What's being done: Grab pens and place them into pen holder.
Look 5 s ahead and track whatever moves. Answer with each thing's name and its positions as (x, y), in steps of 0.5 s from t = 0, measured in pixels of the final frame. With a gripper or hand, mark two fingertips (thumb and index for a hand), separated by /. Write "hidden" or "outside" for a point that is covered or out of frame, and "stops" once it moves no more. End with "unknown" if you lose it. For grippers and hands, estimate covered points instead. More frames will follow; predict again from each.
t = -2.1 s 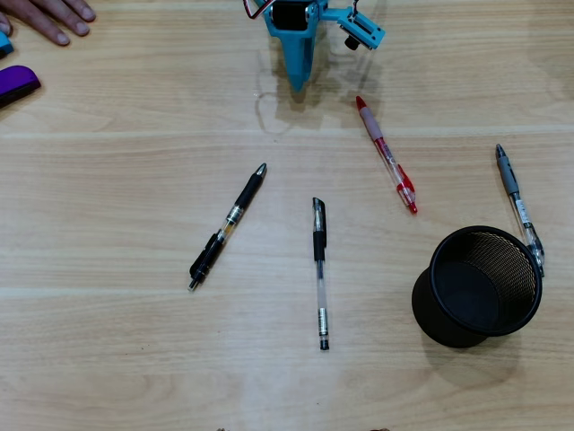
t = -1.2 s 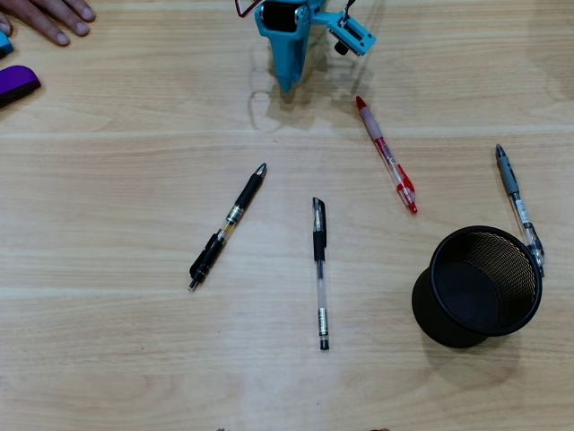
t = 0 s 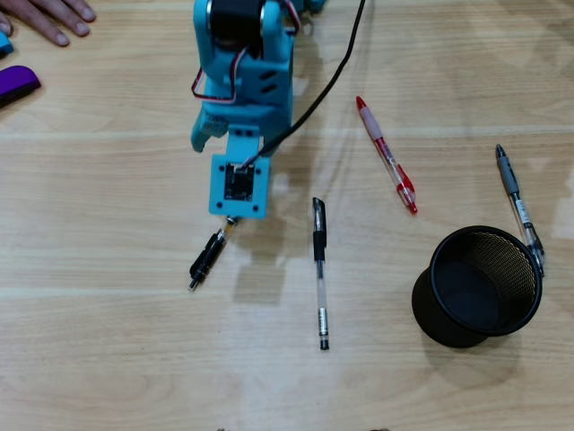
black retractable pen: (227, 227) (227, 226) (229, 225) (278, 211) (492, 247) (493, 268) (480, 288) (471, 304) (490, 297) (495, 295) (495, 295)
gripper: (263, 162)/(220, 164) (254, 223)/(213, 221) (238, 201)/(233, 200) (263, 194)/(254, 194) (486, 252)/(481, 256) (509, 250)/(504, 253) (527, 269)/(522, 273) (556, 275)/(533, 292) (403, 209)/(374, 221) (341, 232)/(310, 249) (333, 235)/(305, 248)

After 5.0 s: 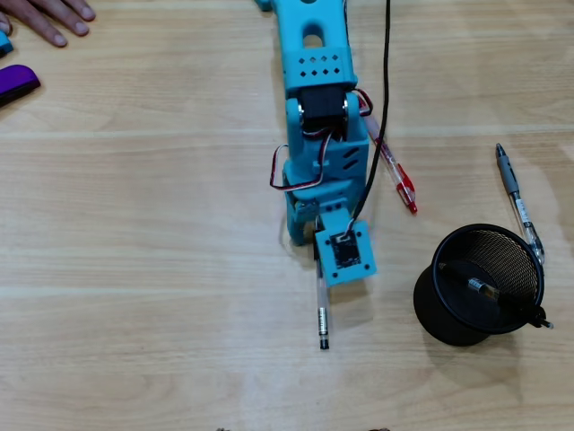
clear pen with black cap: (321, 273) (412, 231) (544, 215) (528, 281) (500, 295) (506, 298) (496, 305) stops
gripper: (331, 236)/(307, 246) (376, 225)/(373, 226) (565, 235)/(562, 236) (529, 284)/(526, 285) (510, 286)/(507, 287) (510, 286)/(507, 287) (510, 289)/(483, 301) (428, 171)/(410, 184) (378, 138)/(365, 155) (378, 137)/(362, 153) (396, 141)/(381, 158)

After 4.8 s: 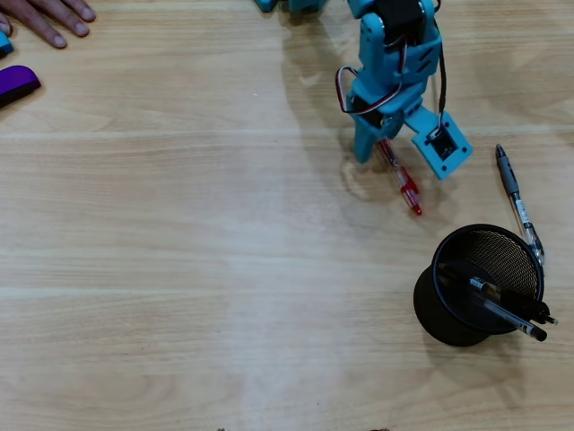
red pen: (391, 156) (393, 157) (404, 154) (507, 201) (515, 280) (497, 293) (479, 305) stops
clear pen with grey grip: (520, 210) (520, 210) (520, 210) (520, 210) (520, 210) (520, 210) (520, 210) (524, 211) (528, 211) (542, 201) (570, 175)
human hand: (6, 32)/(64, 45) (6, 32)/(64, 45) (7, 31)/(63, 44) (3, 18)/(53, 40) outside outside outside outside outside outside outside
gripper: (388, 141)/(373, 158) (386, 131)/(371, 147) (389, 137)/(385, 141) (482, 205)/(476, 208) (516, 285)/(509, 288) (520, 273)/(494, 284) (512, 125)/(500, 137) (560, 141)/(545, 152) (526, 180)/(512, 189) (538, 199)/(534, 202) outside

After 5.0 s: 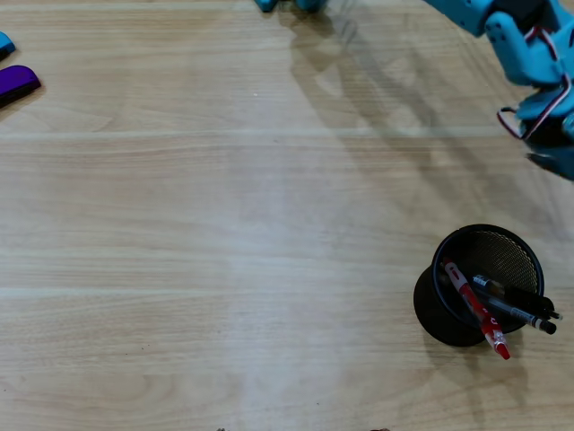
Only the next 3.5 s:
clear pen with grey grip: (570, 175) (536, 232) (535, 275) (490, 301) (478, 305) stops
gripper: outside (563, 214)/(557, 217) (538, 270)/(531, 273) (547, 289)/(526, 298) (402, 144)/(401, 148) (342, 89)/(341, 92) (332, 76)/(331, 79) (332, 76)/(331, 79)

